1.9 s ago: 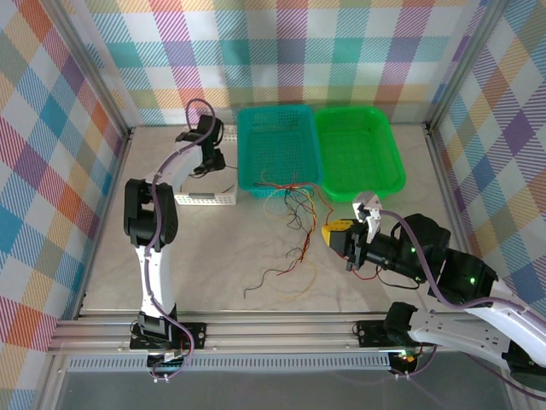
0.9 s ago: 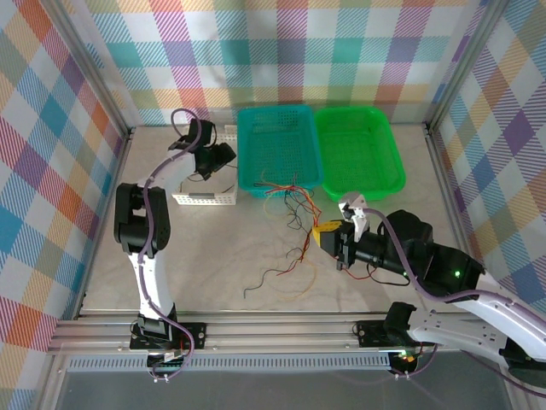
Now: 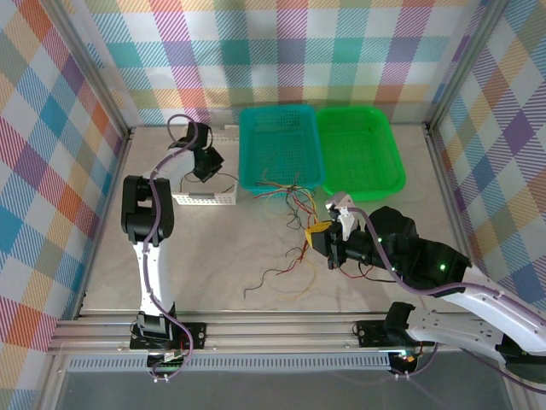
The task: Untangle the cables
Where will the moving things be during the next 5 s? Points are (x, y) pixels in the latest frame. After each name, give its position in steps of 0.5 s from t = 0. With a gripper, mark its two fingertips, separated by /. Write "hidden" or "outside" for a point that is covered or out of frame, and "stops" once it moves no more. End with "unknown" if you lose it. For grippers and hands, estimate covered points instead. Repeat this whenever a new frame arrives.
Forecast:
black cable: (210, 180) (206, 179) (206, 178) (207, 174) (208, 171) stops
red cable: (314, 227) (304, 228) (300, 227) (316, 195) (332, 162) (348, 138) (339, 145) (339, 152) stops
robot's left gripper: (216, 169)/(216, 169) (196, 166)/(196, 166) (199, 168)/(202, 165) (190, 158)/(205, 148) (174, 149)/(199, 130) (169, 194)/(200, 181) (172, 196)/(205, 187) (174, 196)/(207, 188) (175, 196)/(208, 189) (178, 197)/(211, 190) (180, 197)/(213, 191)
robot's right gripper: (306, 232)/(307, 231) (299, 232)/(299, 232) (296, 230)/(296, 229) (297, 227)/(298, 227) (326, 162)/(326, 162) (340, 125)/(341, 126) (334, 131)/(335, 131) (335, 145)/(339, 147) (328, 136)/(340, 143) (308, 209)/(325, 210) (301, 210)/(317, 209)

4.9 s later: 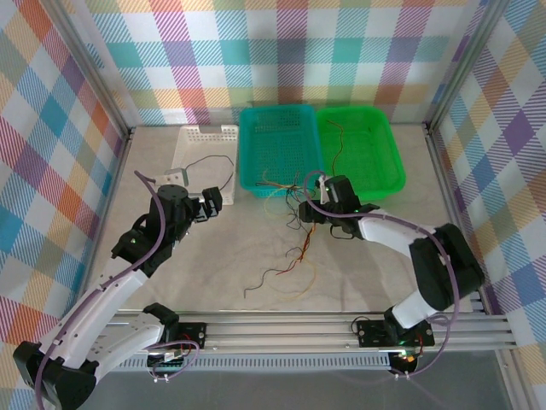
tangled black cables: (290, 225) (288, 220) (291, 220) (293, 226) (291, 230) (291, 234) (292, 237) (292, 240) (292, 239) (272, 237) (266, 236)
red cable: (302, 220) (299, 214) (298, 214) (296, 219) (295, 222) (295, 226) (294, 232) (293, 236) (293, 235) (277, 239) (273, 239)
yellow cable: (302, 234) (299, 229) (293, 213) (293, 221) (293, 225) (293, 230) (293, 236) (292, 241) (292, 239) (275, 236) (271, 237)
red cable: (300, 227) (298, 220) (297, 218) (296, 223) (294, 227) (293, 231) (293, 236) (293, 240) (293, 239) (276, 241) (271, 241)
yellow cable: (297, 220) (295, 214) (290, 209) (290, 214) (290, 217) (291, 223) (291, 230) (292, 236) (291, 235) (276, 232) (272, 232)
robot's left gripper: (180, 197)/(213, 191) (181, 198)/(214, 192) (202, 195)/(231, 191) (271, 220)/(292, 227) (278, 226)/(296, 233) (288, 223)/(289, 223) (282, 233)/(282, 233) (279, 234)/(289, 237) (287, 234)/(291, 235) (269, 224)/(269, 224) (263, 227)/(263, 227)
robot's right gripper: (303, 209)/(319, 208) (306, 204)/(306, 204) (301, 196)/(302, 195) (297, 206)/(297, 205) (297, 208)/(297, 207) (294, 211)/(294, 211) (294, 216)/(295, 216) (291, 222)/(292, 221) (290, 221)/(290, 220) (299, 220)/(301, 220) (300, 220)/(306, 221)

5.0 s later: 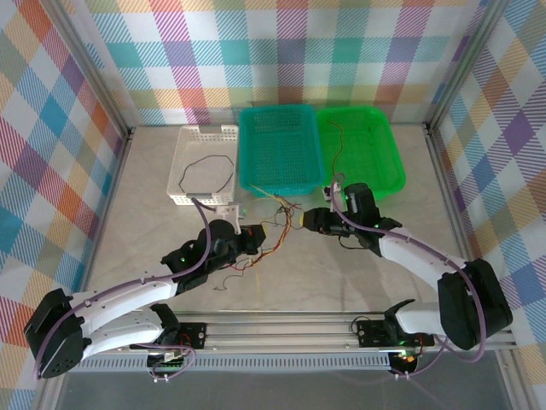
tangled black cables: (266, 236) (267, 235) (271, 231) (276, 227) (280, 223) (300, 222) (307, 219) (311, 214) (312, 215) (307, 216) (304, 217)
red cable: (273, 239) (274, 238) (279, 235) (284, 231) (288, 228) (306, 230) (309, 228) (307, 224) (304, 227) stops
yellow cable: (271, 237) (270, 238) (275, 233) (280, 229) (284, 224) (312, 227) (313, 225) (308, 222) (304, 224) (303, 226) (301, 227)
red cable: (271, 241) (272, 240) (276, 236) (281, 233) (285, 229) (304, 231) (307, 229) (305, 225) (303, 227) stops
yellow cable: (272, 232) (272, 233) (276, 231) (280, 228) (284, 225) (308, 229) (309, 227) (305, 224) (302, 226) stops
robot's left gripper: (263, 227)/(263, 227) (268, 225)/(268, 225) (269, 225)/(269, 225) (265, 224)/(265, 224) (234, 217)/(234, 217) (192, 189)/(192, 189) (216, 198)/(216, 198) (274, 228)/(289, 230) (299, 245)/(314, 250) (297, 240)/(306, 242) (282, 240)/(302, 244)
robot's right gripper: (300, 220)/(306, 221) (284, 233)/(292, 234) (279, 232)/(284, 232) (283, 233)/(283, 233) (308, 234)/(309, 234) (333, 236)/(333, 236) (333, 232)/(335, 233) (328, 227)/(328, 227) (322, 224)/(323, 224) (315, 233)/(315, 233) (312, 237)/(312, 237)

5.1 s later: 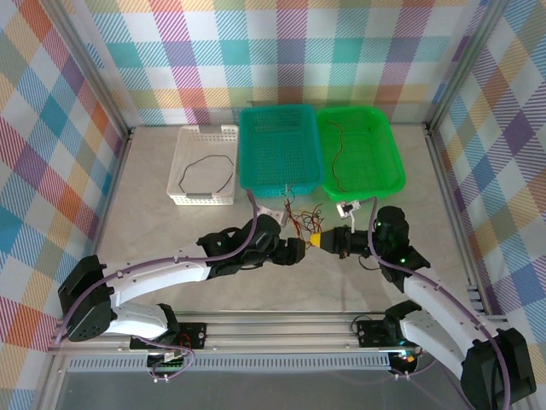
tangled black cables: (304, 218) (295, 218) (295, 232) (296, 231) (297, 230) (294, 234) (287, 246) (280, 248) (280, 248) (285, 247) (292, 239)
red cable: (300, 226) (293, 226) (290, 239) (292, 239) (294, 239) (290, 246) (285, 254) (284, 253) (284, 252) (285, 249) (274, 242)
yellow cable: (300, 227) (292, 227) (285, 239) (287, 240) (288, 241) (281, 256) (274, 268) (273, 265) (273, 264) (276, 259) (270, 247)
red cable: (299, 227) (290, 226) (288, 240) (290, 240) (292, 241) (287, 249) (283, 257) (282, 255) (282, 254) (282, 251) (271, 244)
yellow cable: (299, 228) (290, 228) (283, 240) (285, 241) (287, 242) (280, 255) (275, 264) (275, 261) (275, 260) (276, 256) (266, 245)
robot's left gripper: (280, 242)/(301, 245) (276, 241)/(294, 243) (270, 227)/(283, 223) (286, 243)/(299, 240) (294, 253)/(303, 253) (300, 257)/(302, 258) (294, 254)/(294, 254) (294, 248)/(294, 248) (295, 247)/(295, 247) (290, 246)/(290, 246) (261, 240)/(261, 240)
robot's right gripper: (310, 238)/(310, 238) (306, 240)/(306, 240) (304, 245)/(304, 245) (304, 243)/(304, 243) (305, 242)/(305, 241) (302, 241)/(302, 240) (303, 240)/(306, 239) (297, 247)/(302, 244) (297, 241)/(299, 239) (305, 240)/(305, 240) (333, 233)/(334, 233)

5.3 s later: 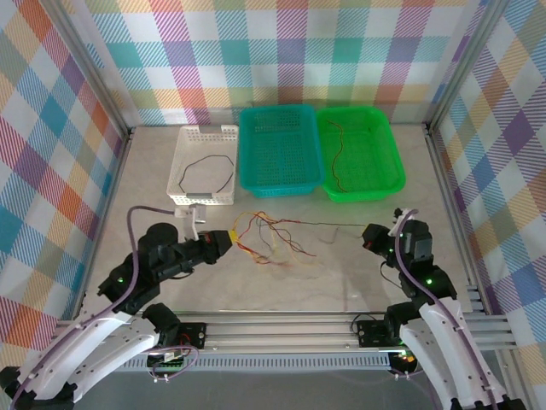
tangled black cables: (294, 232) (296, 227) (298, 221) (301, 215) (310, 216) (309, 225) (301, 238) (297, 247) (301, 249) (302, 249) (309, 247)
red cable: (263, 237) (224, 230) (185, 223) (152, 221) (147, 219) (172, 220) (216, 223) (262, 229) (273, 232) (272, 232) (303, 225)
yellow cable: (261, 239) (225, 232) (188, 225) (158, 222) (153, 222) (177, 224) (217, 229) (261, 239) (271, 241) (271, 241) (301, 231)
red cable: (258, 240) (220, 233) (182, 225) (148, 223) (143, 223) (169, 225) (213, 228) (258, 233) (268, 236) (267, 235) (244, 232)
yellow cable: (255, 237) (217, 230) (179, 223) (146, 221) (139, 221) (165, 223) (211, 226) (256, 234) (266, 237) (266, 236) (244, 234)
robot's left gripper: (234, 233)/(234, 233) (204, 230)/(204, 230) (175, 224)/(175, 224) (140, 224)/(140, 224) (134, 222)/(134, 222) (143, 220)/(143, 220) (211, 221)/(211, 221) (255, 226)/(255, 226) (266, 231)/(266, 231) stops
robot's right gripper: (366, 227)/(367, 227) (391, 226)/(391, 227) (393, 201)/(394, 202) (413, 168)/(414, 169) (444, 174)/(444, 174) (438, 193)/(439, 194) (350, 212)/(357, 213) (292, 227)/(301, 221) (270, 222)/(279, 215) (267, 220)/(274, 215) (267, 221)/(267, 221)

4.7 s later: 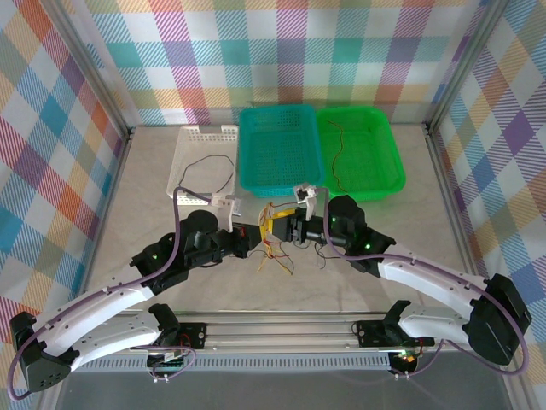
tangled black cables: (302, 249) (313, 246) (323, 246) (328, 253) (333, 260) stops
red cable: (270, 231) (325, 222) (365, 216) (347, 219) (329, 222) (320, 218) (314, 216) (309, 223) (302, 223) (295, 212) (289, 205)
yellow cable: (270, 240) (321, 225) (360, 216) (346, 227) (332, 238) (325, 238) (320, 238) (316, 242) (309, 241) (303, 233) (298, 228)
red cable: (266, 234) (230, 230) (206, 228) (231, 232) (256, 237) (237, 265) (218, 285) stops
yellow cable: (264, 236) (230, 232) (207, 231) (233, 234) (259, 238) (244, 263) (229, 281) stops
robot's left gripper: (264, 229)/(264, 229) (253, 229)/(253, 229) (204, 228)/(204, 228) (218, 235)/(218, 235) (262, 230)/(270, 232) (286, 238)/(300, 248) (299, 253)/(312, 268) (306, 248)/(306, 248) (294, 233)/(294, 233) (295, 233)/(295, 233) (286, 235)/(286, 235)
robot's right gripper: (267, 221)/(273, 217) (287, 215)/(287, 215) (388, 212)/(389, 212) (370, 198)/(371, 198) (342, 198)/(342, 198) (332, 192)/(333, 192) (324, 191)/(324, 191) (320, 195)/(321, 195) (314, 217)/(321, 214) (294, 236)/(301, 227) (288, 236)/(293, 227)

